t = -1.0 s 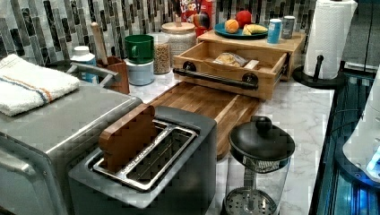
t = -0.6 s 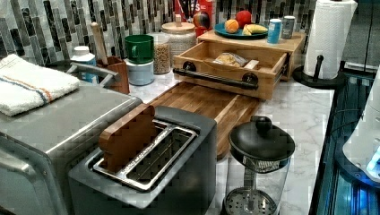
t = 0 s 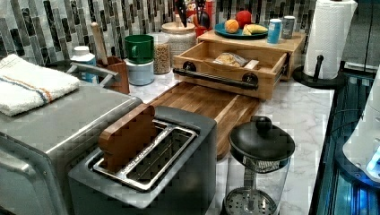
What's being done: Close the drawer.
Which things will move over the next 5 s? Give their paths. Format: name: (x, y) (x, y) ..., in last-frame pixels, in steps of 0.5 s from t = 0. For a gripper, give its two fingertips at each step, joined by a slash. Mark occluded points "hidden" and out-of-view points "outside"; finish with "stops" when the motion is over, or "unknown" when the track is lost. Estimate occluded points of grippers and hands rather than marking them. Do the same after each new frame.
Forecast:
wooden drawer with black handle: (229, 69) (229, 69) (229, 69) (229, 69) (229, 69) (229, 69) (229, 69) (232, 67) (236, 64) (240, 59) (243, 57)
black robot gripper: (185, 27)/(200, 23) (176, 41)/(207, 33) (179, 64)/(195, 59) (184, 84)/(189, 82) (184, 92)/(187, 90) (193, 87)/(195, 85) (201, 81)/(204, 80) (205, 82)/(207, 81) (214, 79)/(216, 78) (222, 75)/(223, 74) (225, 72)/(227, 71)

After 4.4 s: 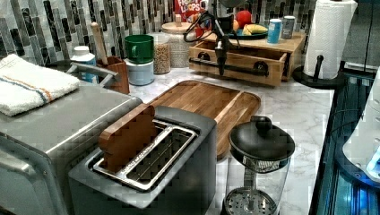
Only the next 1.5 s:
wooden drawer with black handle: (240, 59) (242, 57) (245, 55) (247, 53)
black robot gripper: (221, 75)/(223, 74) (225, 73)/(226, 72) (228, 70)/(230, 69) (232, 68)/(234, 66)

